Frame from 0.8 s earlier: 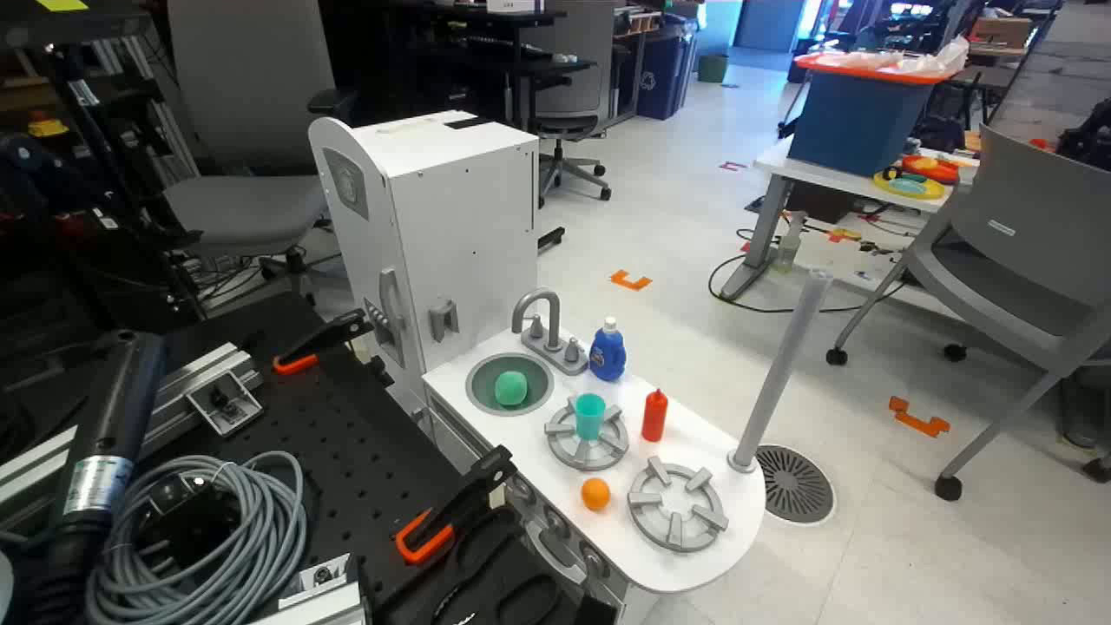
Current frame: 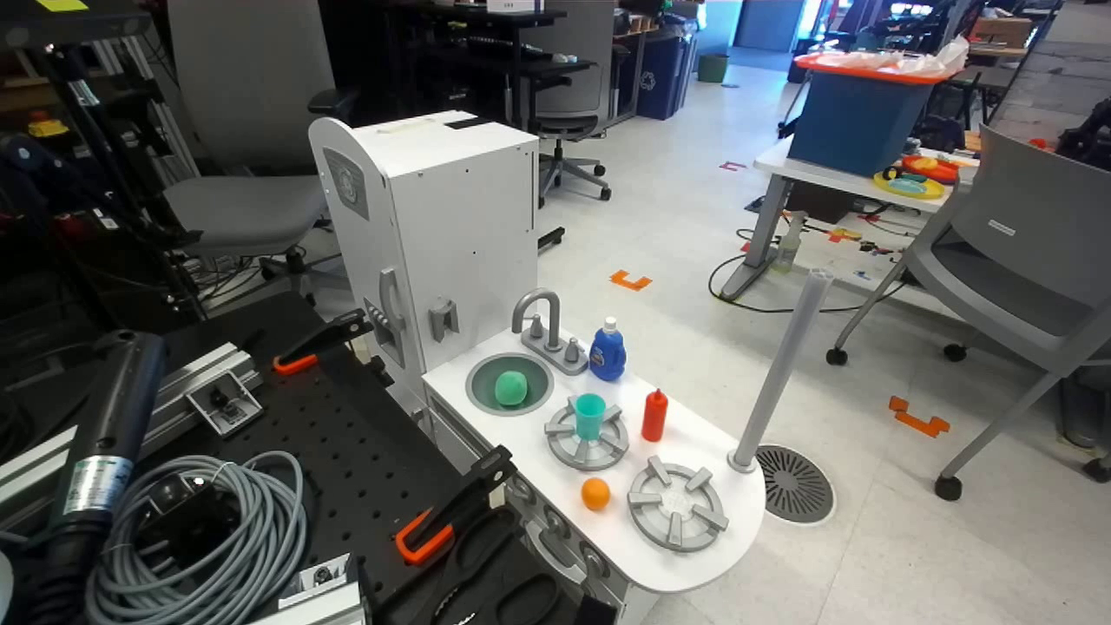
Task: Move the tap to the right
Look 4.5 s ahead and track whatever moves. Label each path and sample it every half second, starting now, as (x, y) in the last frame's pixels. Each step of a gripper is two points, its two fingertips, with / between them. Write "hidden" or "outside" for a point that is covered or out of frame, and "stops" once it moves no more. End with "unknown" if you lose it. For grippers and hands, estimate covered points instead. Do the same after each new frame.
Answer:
grey curved toy tap: (536, 319) (536, 319) (536, 319) (536, 319) (536, 319) (537, 320) (540, 320) (545, 321) (564, 323) (567, 321)
gripper: (637, 16)/outside (621, 180)/(545, 143) (603, 268)/(558, 242) (581, 301)/(542, 285) (558, 298)/(519, 286) (537, 306)/(497, 293) (537, 324)/(497, 309) (561, 332)/(520, 317) (604, 349)/(563, 328) (648, 365)/(605, 340)

